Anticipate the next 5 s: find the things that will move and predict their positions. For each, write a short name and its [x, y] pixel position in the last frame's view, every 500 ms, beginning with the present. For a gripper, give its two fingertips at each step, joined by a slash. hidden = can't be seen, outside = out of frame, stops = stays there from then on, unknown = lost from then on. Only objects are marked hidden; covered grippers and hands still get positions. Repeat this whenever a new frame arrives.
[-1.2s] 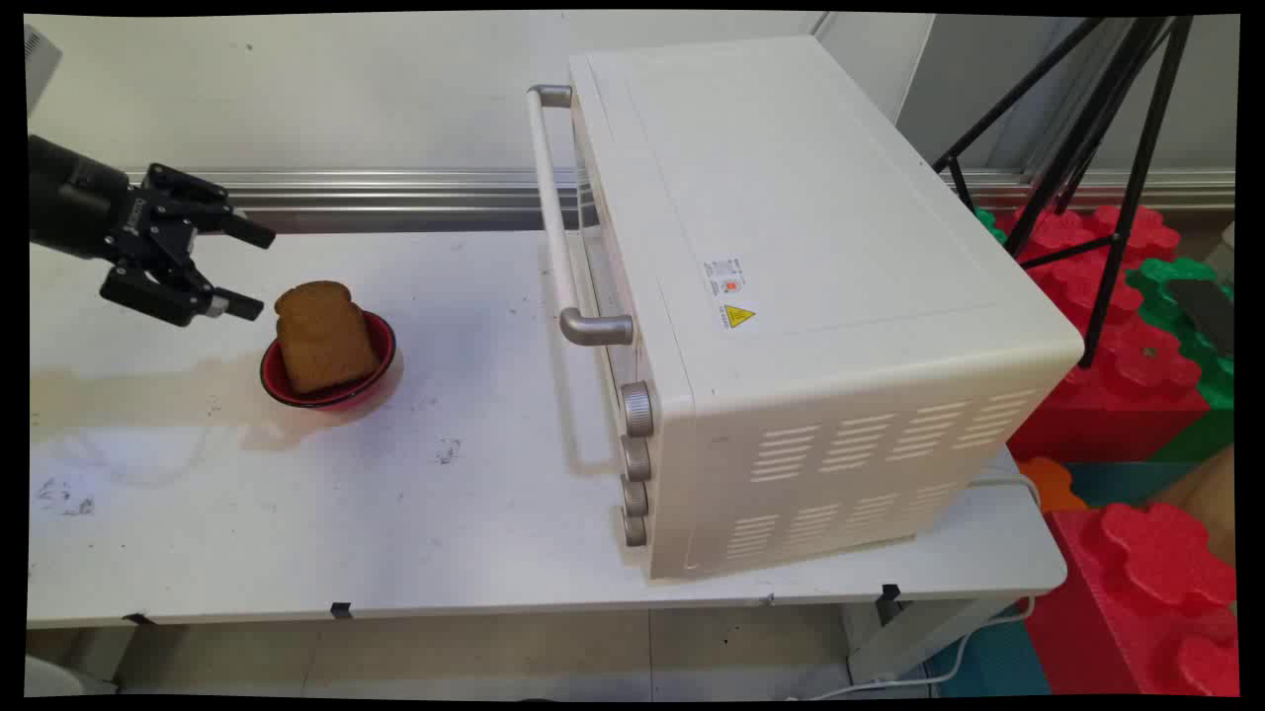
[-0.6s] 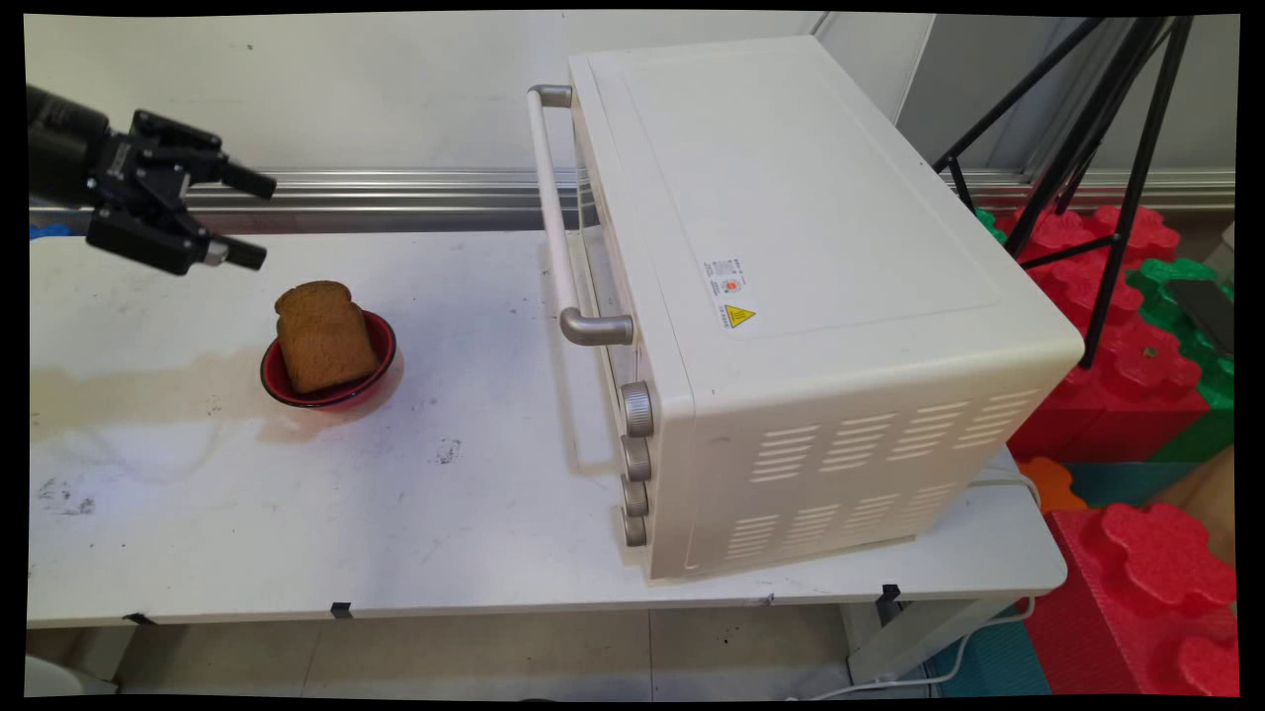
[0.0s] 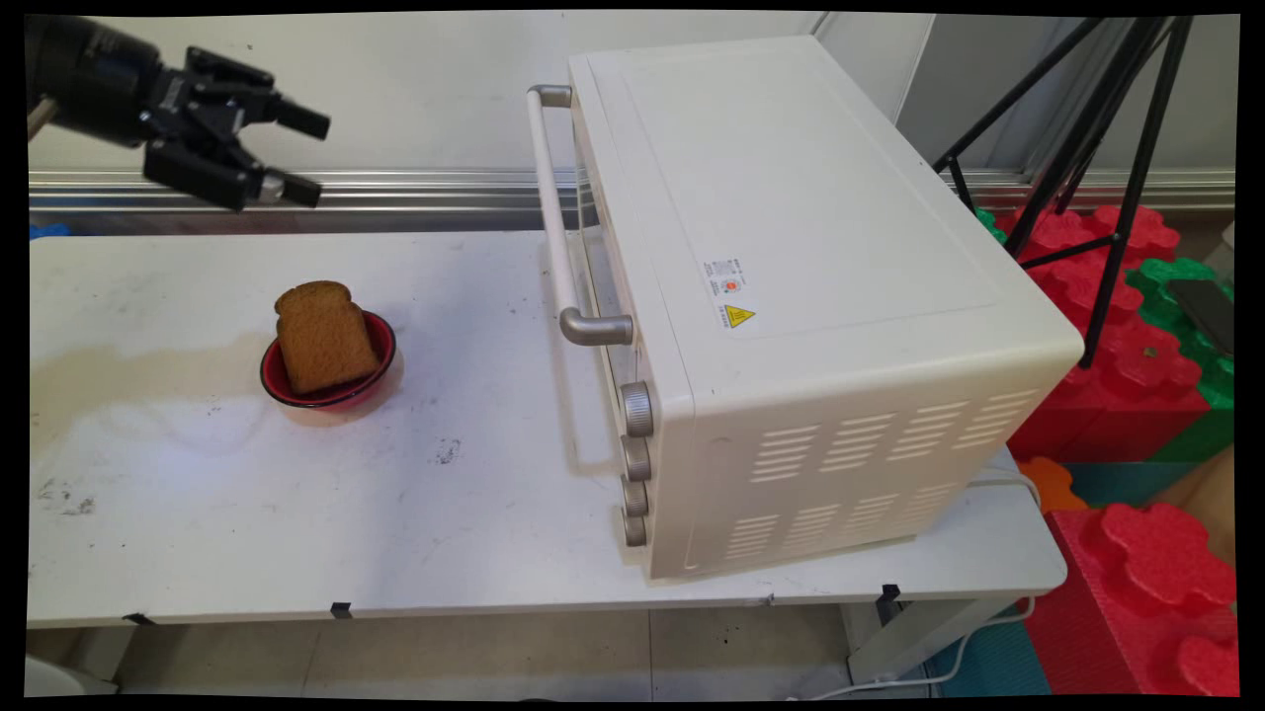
oven door with handle: [595, 278] [595, 278] [595, 278] [595, 278] [595, 278] [595, 278] [595, 278] [595, 278] [592, 279] [573, 282] [543, 293]
black robot gripper: [326, 128]/[318, 196] [390, 92]/[384, 158] [449, 85]/[447, 147] [500, 89]/[502, 146] [529, 112]/[532, 158] [558, 134]/[561, 170] [577, 161]/[573, 175] [586, 172]/[581, 184] [585, 182]/[579, 194] [559, 197]/[553, 208] [507, 226]/[501, 238]

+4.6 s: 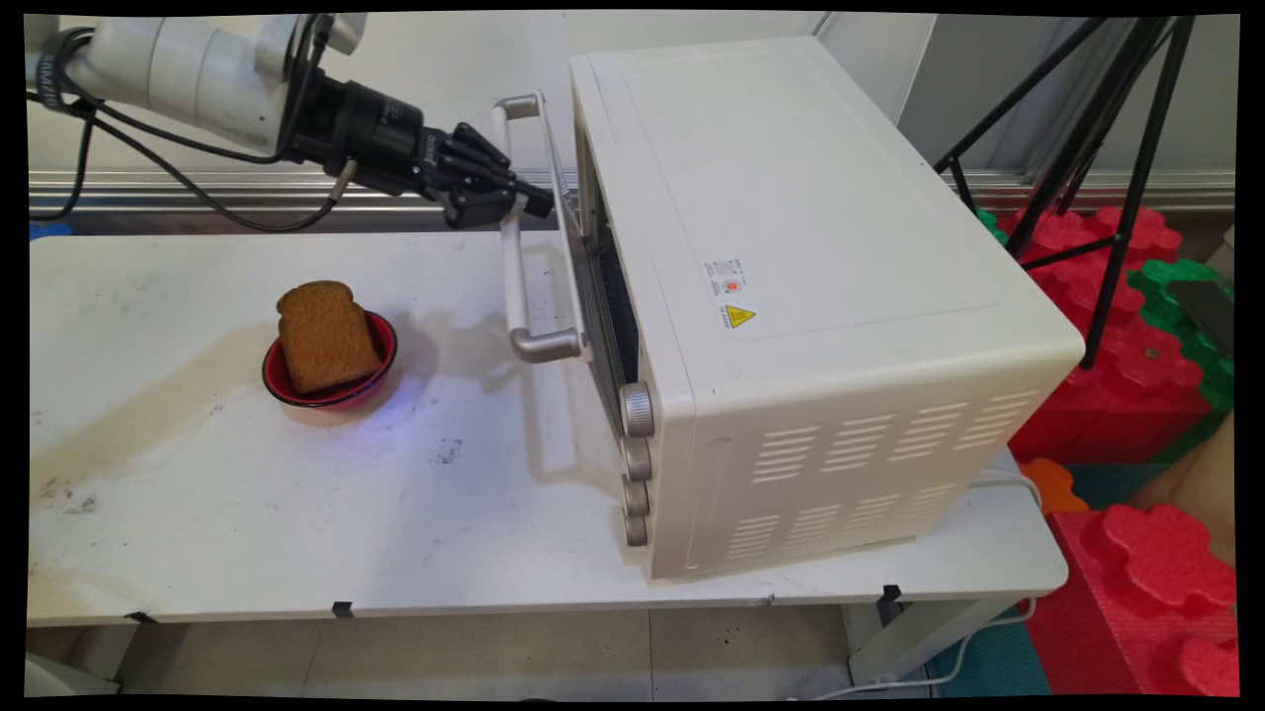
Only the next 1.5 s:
oven door with handle: [569, 282] [536, 296] [508, 313] [491, 334]
black robot gripper: [553, 200]/[547, 211] [496, 232]/[490, 244] [445, 268]/[439, 280] [413, 300]/[407, 312]

